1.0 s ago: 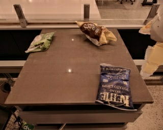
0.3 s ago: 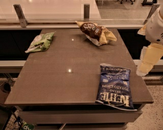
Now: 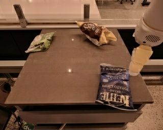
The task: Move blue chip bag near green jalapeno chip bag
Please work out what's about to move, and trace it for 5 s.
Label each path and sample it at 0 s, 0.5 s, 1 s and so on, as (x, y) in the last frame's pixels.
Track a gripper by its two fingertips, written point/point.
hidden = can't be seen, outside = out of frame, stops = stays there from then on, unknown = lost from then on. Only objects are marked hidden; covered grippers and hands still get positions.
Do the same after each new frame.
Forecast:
blue chip bag: (115, 87) (115, 87) (115, 87) (114, 88) (114, 89) (110, 88) (109, 85) (109, 86) (108, 79) (103, 65) (99, 51)
robot gripper: (133, 75)/(133, 36) (127, 78)/(129, 43) (120, 84)/(122, 51) (112, 91)/(114, 60) (105, 98)/(106, 69) (101, 96)/(103, 73) (101, 91)/(103, 79) (101, 91)/(103, 79) (100, 84)/(102, 73) (96, 70)/(98, 60) (91, 56)/(93, 46)

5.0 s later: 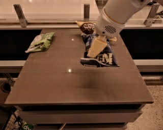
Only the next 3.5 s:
blue chip bag: (99, 51) (83, 40) (68, 36) (57, 34) (52, 34) (50, 34) (49, 34) (49, 35)
robot gripper: (91, 56)/(93, 46) (77, 46)/(79, 36) (63, 42)/(65, 33) (51, 40)/(54, 31) (47, 40)/(50, 31) (45, 40)/(48, 31) (45, 40)/(47, 31) (44, 40)/(47, 32)

